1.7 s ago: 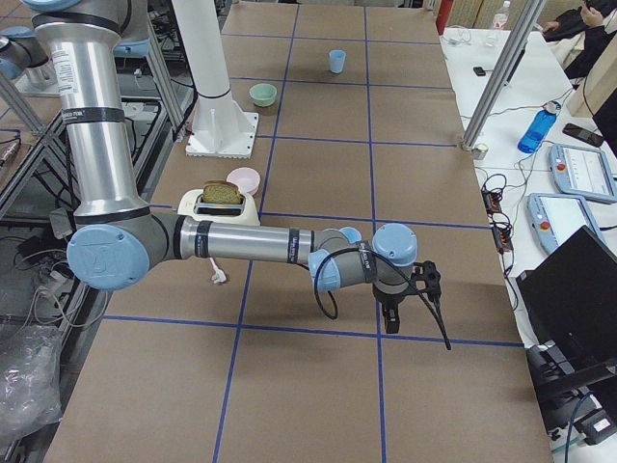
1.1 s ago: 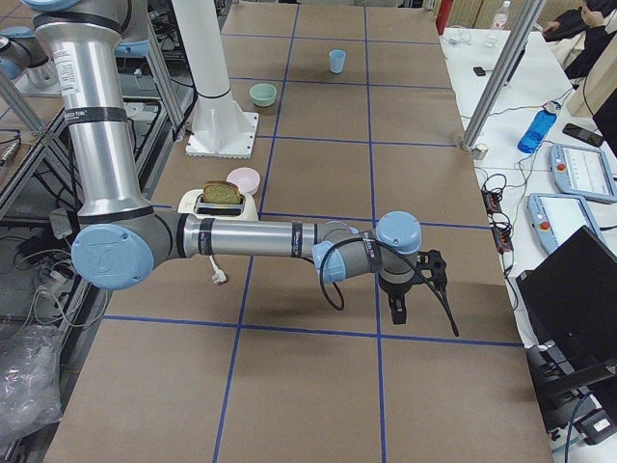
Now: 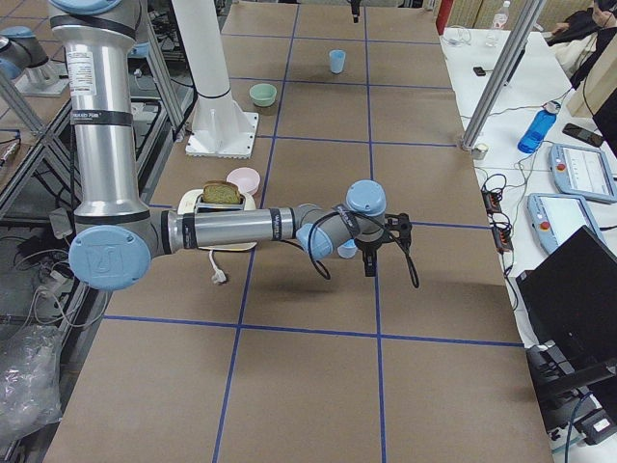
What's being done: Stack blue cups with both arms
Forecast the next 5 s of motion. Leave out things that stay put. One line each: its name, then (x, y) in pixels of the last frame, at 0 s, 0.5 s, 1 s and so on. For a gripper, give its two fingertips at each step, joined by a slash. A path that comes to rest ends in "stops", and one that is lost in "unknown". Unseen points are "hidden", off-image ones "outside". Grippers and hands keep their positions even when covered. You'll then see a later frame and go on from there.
light blue cup: (336, 61) (336, 61) (336, 61) (336, 61) (336, 61) (337, 62) (339, 63) (340, 66) (338, 80) (336, 94) (334, 102)
robot's left gripper: (360, 20)/(358, 26) (348, 37)/(346, 43) (341, 47)/(338, 54) (339, 51)/(335, 57) (339, 52)/(336, 59) (339, 56)/(337, 60) (338, 59)/(338, 59) (345, 63)/(345, 63) (349, 73)/(349, 73) (340, 90)/(340, 90) (331, 101)/(331, 102)
robot's right gripper: (369, 243)/(371, 271) (363, 240)/(365, 269) (364, 237)/(365, 265) (364, 236)/(365, 265) (364, 236)/(365, 265) (364, 235)/(366, 264) (365, 235)/(366, 263) (361, 236)/(363, 263) (360, 232)/(361, 259) (358, 235)/(359, 261) (354, 236)/(355, 262)

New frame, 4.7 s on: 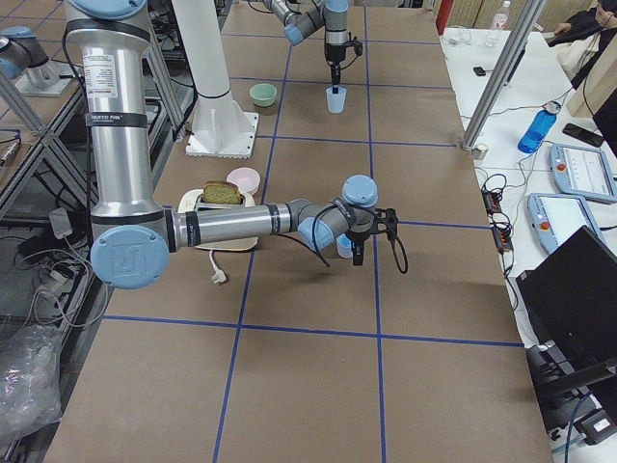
light blue cup: (335, 99) (333, 104) (330, 108) (327, 113) (329, 118) (331, 124) (330, 127) (330, 130) hidden (330, 130) (330, 130)
light blue cup: (347, 244) (347, 244) (347, 244) (347, 244) (361, 222) (375, 200) (379, 193) (383, 186) (384, 170) (373, 142) (360, 127)
robot's left gripper: (337, 95)/(337, 95) (329, 103)/(329, 104) (328, 107)/(328, 107) (327, 108)/(327, 108) (329, 113)/(329, 113) (331, 118)/(331, 119) (329, 121)/(329, 121) (328, 121)/(328, 124) (330, 104)/(329, 112) (358, 60)/(354, 67) (372, 31)/(366, 38)
robot's right gripper: (357, 236)/(358, 262) (353, 236)/(354, 262) (351, 238)/(352, 262) (350, 249)/(350, 253) (357, 237)/(357, 237) (377, 208)/(377, 209) (383, 194)/(383, 195) (384, 192)/(384, 193) (384, 182)/(384, 183) (373, 145)/(373, 145) (356, 126)/(356, 126)

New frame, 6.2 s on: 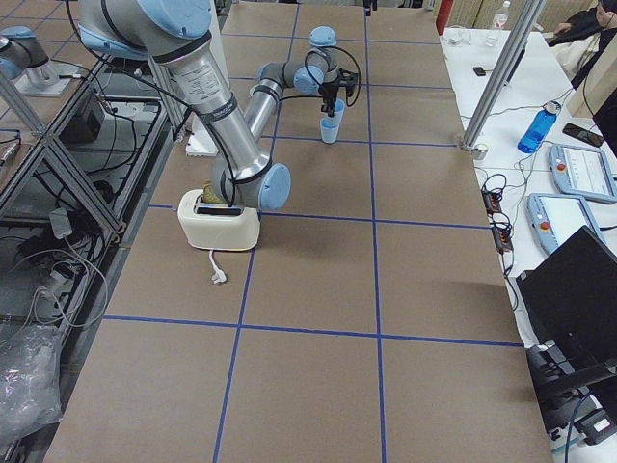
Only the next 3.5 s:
light blue cup: (334, 113) (332, 114) (331, 114) (330, 117) (330, 121) (330, 124) stops
robot's left gripper: (377, 15)/(371, 20) (376, 15)/(370, 20) (376, 15)/(370, 20) (376, 15)/(370, 21) (376, 15)/(369, 20) (375, 10)/(370, 15) (374, 4)/(369, 9) (373, 1)/(369, 6)
robot's right gripper: (332, 117)/(331, 117) (329, 117)/(328, 117) (328, 118)/(328, 118) (331, 115)/(329, 122) (355, 113)/(351, 132) (385, 168)/(387, 191) (397, 231)/(403, 259) (404, 255)/(411, 287)

